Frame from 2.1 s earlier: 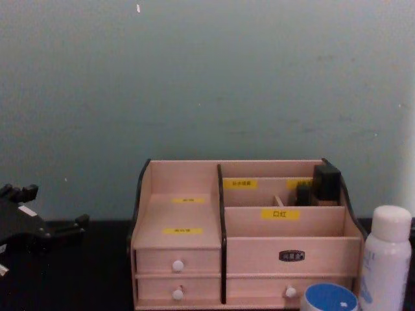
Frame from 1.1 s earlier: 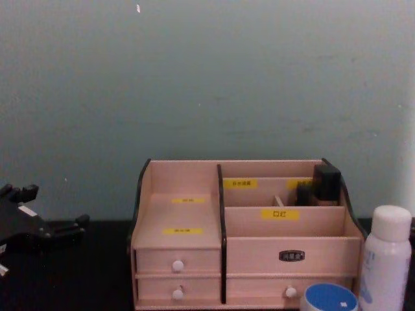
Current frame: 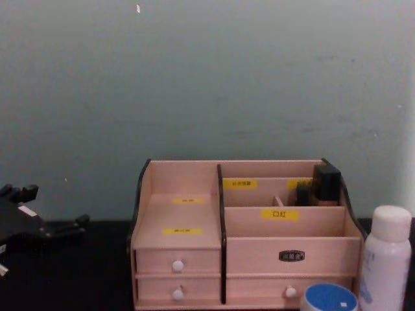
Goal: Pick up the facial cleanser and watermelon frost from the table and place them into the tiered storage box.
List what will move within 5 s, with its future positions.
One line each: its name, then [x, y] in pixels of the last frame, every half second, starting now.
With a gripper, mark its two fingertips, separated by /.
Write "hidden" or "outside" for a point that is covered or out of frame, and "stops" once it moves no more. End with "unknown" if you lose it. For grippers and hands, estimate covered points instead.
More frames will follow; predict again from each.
white spray bottle: [386, 266] [386, 266] [386, 266] [386, 266] [387, 265] [387, 265] [388, 262] [389, 245] [377, 218] [345, 176] [309, 144]
robot's right gripper: outside outside [390, 301]/outside [367, 278]/[414, 257] [360, 267]/[407, 245] [362, 266]/[406, 246] [369, 262]/[397, 249] [371, 254]/[398, 241] [373, 188]/[401, 178] [336, 155]/[362, 147] [290, 132]/[315, 124]

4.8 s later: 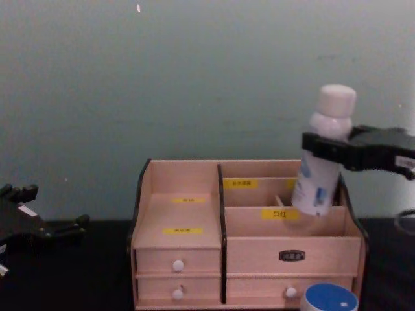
white spray bottle: [325, 150] [289, 139] [275, 145] [264, 154] [261, 170] [262, 178] [256, 183] [253, 184] stops
robot's right gripper: [307, 139]/[332, 130] [272, 125]/[296, 118] [256, 134]/[279, 127] [250, 146]/[273, 139] [247, 167]/[270, 158] [248, 175]/[271, 166] [245, 175]/[274, 163] [241, 176]/[279, 161] [259, 170]/[298, 156] [290, 225]/[328, 203] [322, 293]/[359, 263]

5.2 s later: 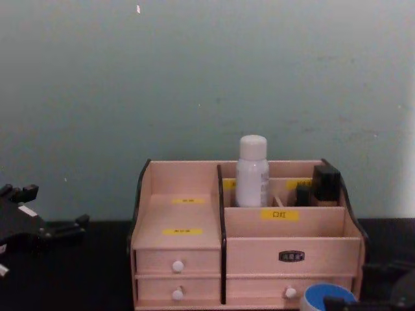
clear jar with blue lid: [329, 303] [329, 303] [329, 303] [329, 303] [329, 303] [330, 302] [331, 300] [296, 252] [261, 204] [225, 182] [194, 180]
robot's right gripper: [330, 307]/[367, 273] outside/[370, 290] outside/[359, 288] outside/[348, 284] outside/[347, 284] [315, 310]/[342, 288] [316, 305]/[342, 283] [301, 247]/[326, 224] [255, 189]/[280, 169] [202, 164]/[228, 146] [177, 169]/[203, 153]

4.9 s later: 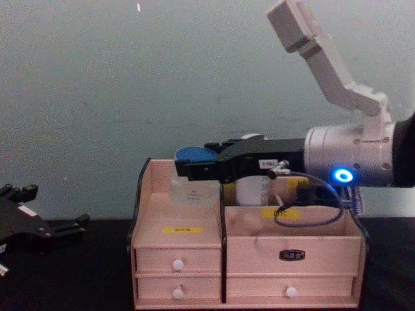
clear jar with blue lid: [195, 178] [187, 189] [181, 198] [180, 202] [178, 205] stops
robot's right gripper: [181, 167]/[206, 151] [168, 177]/[194, 162] [166, 191]/[192, 175] [165, 192]/[193, 174] [162, 194]/[198, 171] [161, 148]/[199, 127] [228, 94]/[271, 80] [334, 123]/[383, 112] [383, 176]/outside [383, 200]/outside [382, 198]/outside

